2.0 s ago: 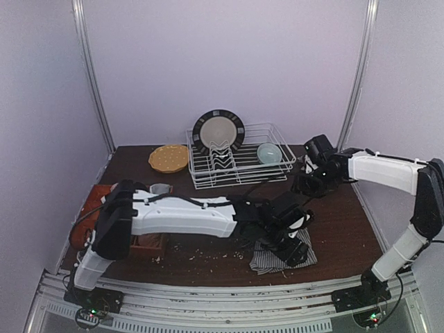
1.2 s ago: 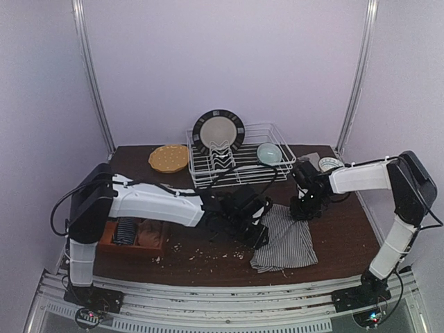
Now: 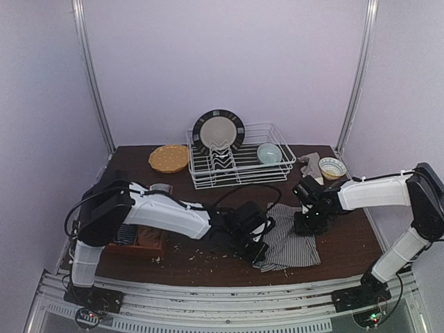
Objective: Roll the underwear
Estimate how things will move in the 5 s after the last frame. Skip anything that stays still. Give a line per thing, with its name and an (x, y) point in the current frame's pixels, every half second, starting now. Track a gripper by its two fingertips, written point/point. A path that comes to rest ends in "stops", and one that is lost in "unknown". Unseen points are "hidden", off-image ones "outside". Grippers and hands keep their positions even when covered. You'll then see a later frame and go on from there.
grey striped underwear: (288, 239) (278, 245) (275, 245) (275, 246) (275, 246) (275, 246) (274, 248) (272, 250) stops
left gripper: (254, 264)/(264, 259) (241, 281)/(253, 275) (230, 269)/(242, 263) (223, 265)/(234, 258) (215, 264)/(226, 256) (203, 266)/(214, 257) (208, 259)/(219, 250) (214, 252)/(225, 242) (225, 245)/(234, 239) (236, 237)/(243, 232) (234, 235)/(241, 230)
right gripper: (296, 232)/(304, 234) (280, 226)/(287, 228) (279, 226)/(286, 229) (263, 225)/(270, 229) (247, 227)/(254, 230) (244, 237)/(255, 239) (247, 237)/(257, 240) (251, 237)/(259, 241) (264, 240)/(271, 244) (260, 243)/(268, 246) (255, 249)/(264, 253)

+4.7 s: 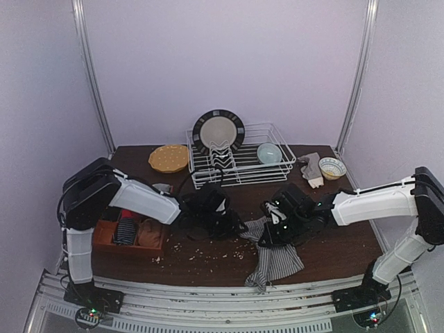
grey striped underwear: (273, 249) (269, 250) (260, 247) (252, 244) (251, 244) (251, 243) (255, 247) (261, 245) (267, 242) stops
left gripper: (239, 234)/(247, 230) (231, 236)/(238, 231) (222, 232)/(229, 227) (214, 227)/(221, 223) (214, 223)/(221, 218) (213, 223)/(221, 218) (212, 223)/(222, 219) (216, 226)/(226, 221) (221, 228)/(230, 224) (223, 235)/(233, 230) (218, 247)/(230, 243)
right gripper: (259, 243)/(266, 247) (254, 252)/(262, 256) (251, 261)/(260, 266) (247, 268)/(257, 275) (234, 264)/(244, 273) (225, 263)/(236, 272) (240, 260)/(249, 267) (250, 252)/(257, 257) (258, 242)/(264, 246) (261, 239)/(266, 241) (263, 240)/(268, 243)

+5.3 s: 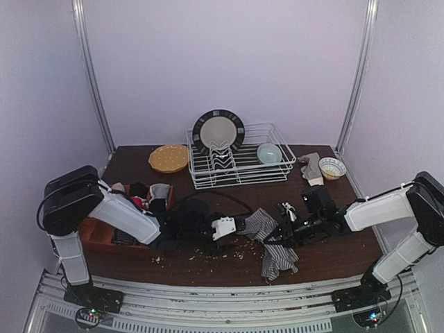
grey striped underwear: (271, 242) (272, 245) (273, 248) (268, 246) (262, 244) (259, 244) (255, 243) (255, 245) (253, 247) stops
left gripper: (214, 255)/(228, 250) (213, 251)/(224, 248) (212, 247)/(221, 245) (206, 245)/(216, 243) (200, 243)/(210, 241) (195, 245)/(206, 244) (191, 249)/(202, 247) (189, 246)/(201, 244) (199, 244)/(209, 242) (211, 243)/(219, 241) (212, 242)/(219, 240)
right gripper: (264, 241)/(268, 244) (265, 245)/(270, 248) (266, 249)/(271, 252) (273, 257)/(280, 263) (282, 267)/(291, 275) (286, 271)/(296, 279) (288, 273)/(298, 282) (277, 272)/(293, 282) (266, 271)/(282, 281) (257, 270)/(271, 280) (252, 268)/(267, 279)

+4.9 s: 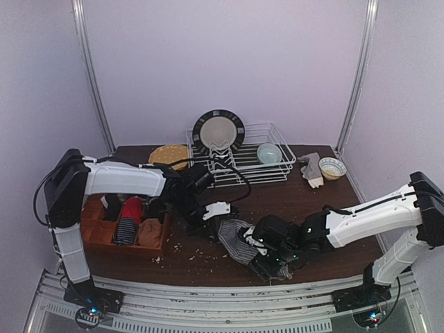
grey striped underwear: (251, 248) (252, 247) (254, 246) (257, 245) (261, 244) (264, 246) (268, 248) (266, 248) (261, 250) (255, 255) (255, 253)
left gripper: (212, 242)/(219, 240) (205, 244)/(217, 241) (199, 246)/(216, 243) (202, 258)/(218, 254) (205, 268)/(219, 264) (204, 258)/(217, 255) (204, 245)/(217, 243) (230, 234)/(237, 234) (223, 241)/(228, 241) (212, 248)/(217, 247) (217, 235)/(222, 234)
right gripper: (252, 268)/(267, 280) (256, 261)/(266, 269) (259, 254)/(265, 257) (263, 249)/(269, 252) (268, 245)/(272, 248) (270, 251)/(275, 254) (273, 257)/(278, 261) (273, 263)/(280, 266) (278, 263)/(284, 267) (274, 266)/(280, 269) (273, 260)/(280, 263)

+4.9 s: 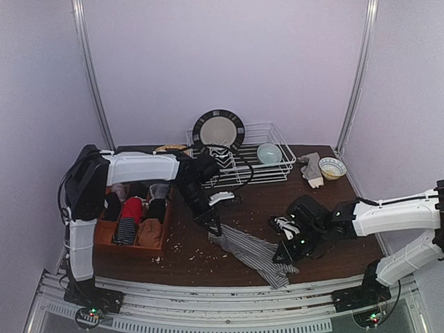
grey striped underwear: (255, 253) (254, 251) (254, 251) (254, 252) (254, 253) (252, 252) (245, 248) (247, 241) (253, 234) (258, 229) (263, 235)
left gripper: (216, 235)/(221, 234) (220, 229)/(225, 228) (212, 216)/(222, 217) (220, 224)/(230, 223) (225, 231)/(234, 229) (224, 231)/(233, 229) (221, 221)/(232, 218) (211, 224)/(221, 221) (224, 216)/(233, 213) (223, 228)/(233, 223) (226, 254)/(236, 246)
right gripper: (273, 260)/(280, 263) (273, 259)/(280, 262) (271, 249)/(282, 255) (274, 258)/(285, 265) (275, 263)/(286, 270) (271, 267)/(282, 275) (259, 278)/(271, 286) (270, 265)/(280, 274) (282, 246)/(290, 253) (286, 233)/(292, 239) (291, 225)/(296, 230)

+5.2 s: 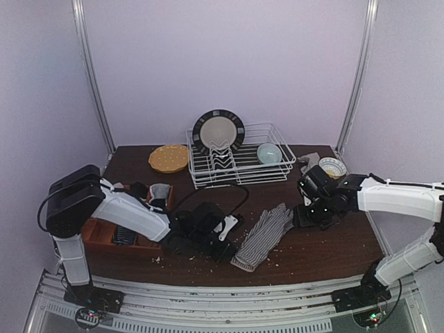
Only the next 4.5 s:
left gripper: (228, 262)/(237, 253) (224, 272)/(235, 263) (221, 275)/(235, 266) (212, 266)/(226, 255) (206, 268)/(218, 255) (202, 268)/(212, 254) (200, 267)/(210, 254) (200, 267)/(210, 254) (198, 266)/(211, 251) (195, 267)/(219, 247)
right gripper: (293, 222)/(298, 227) (289, 220)/(294, 226) (278, 221)/(285, 227) (257, 247)/(273, 257) (250, 269)/(269, 281) (248, 270)/(267, 284) (247, 275)/(267, 287) (247, 281)/(267, 292) (248, 278)/(266, 289) (258, 273)/(273, 281)

